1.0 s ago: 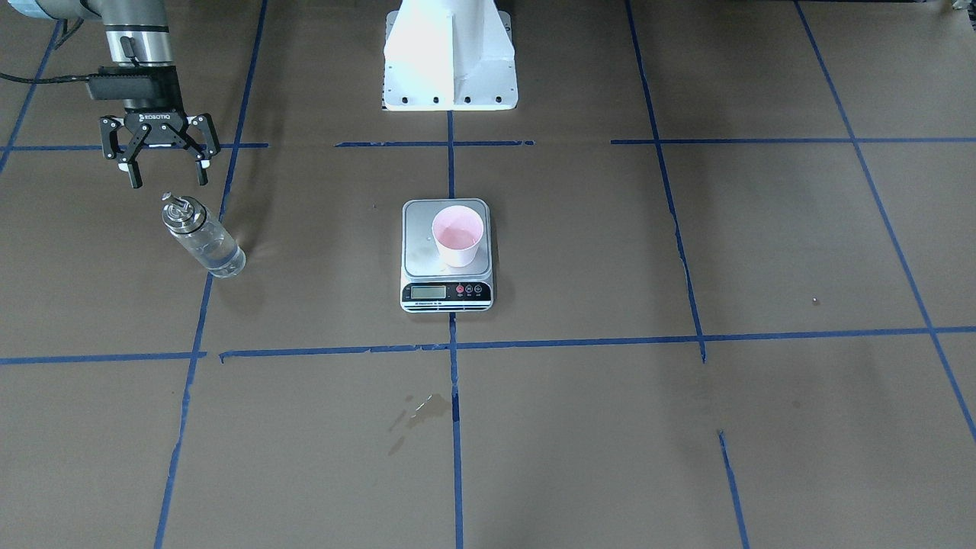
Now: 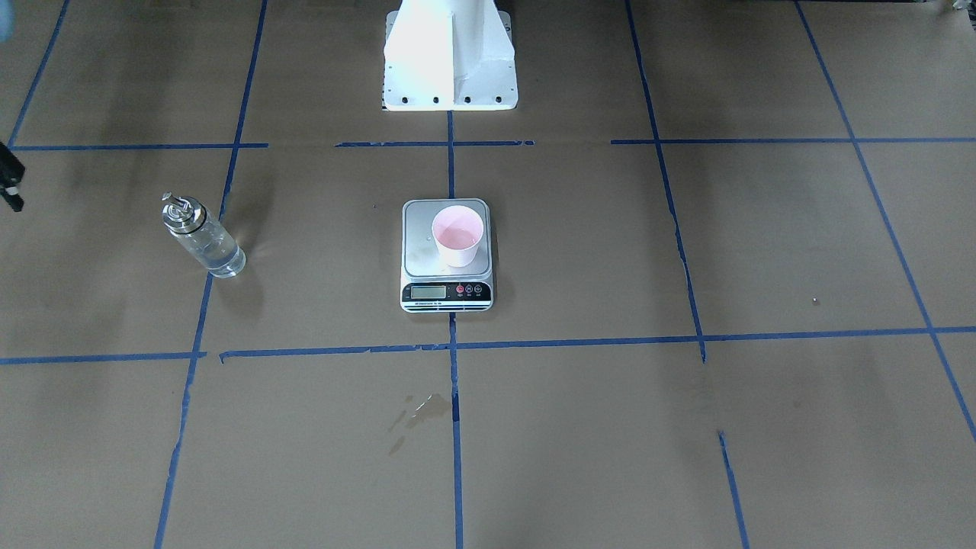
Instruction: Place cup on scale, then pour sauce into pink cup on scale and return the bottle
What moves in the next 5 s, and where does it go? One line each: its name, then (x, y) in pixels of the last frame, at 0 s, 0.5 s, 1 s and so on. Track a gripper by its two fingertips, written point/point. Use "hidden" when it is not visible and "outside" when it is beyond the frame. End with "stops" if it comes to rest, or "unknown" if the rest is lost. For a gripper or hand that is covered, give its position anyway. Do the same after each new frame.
robot's right gripper: (21, 209)/outside outside outside outside outside outside outside stops

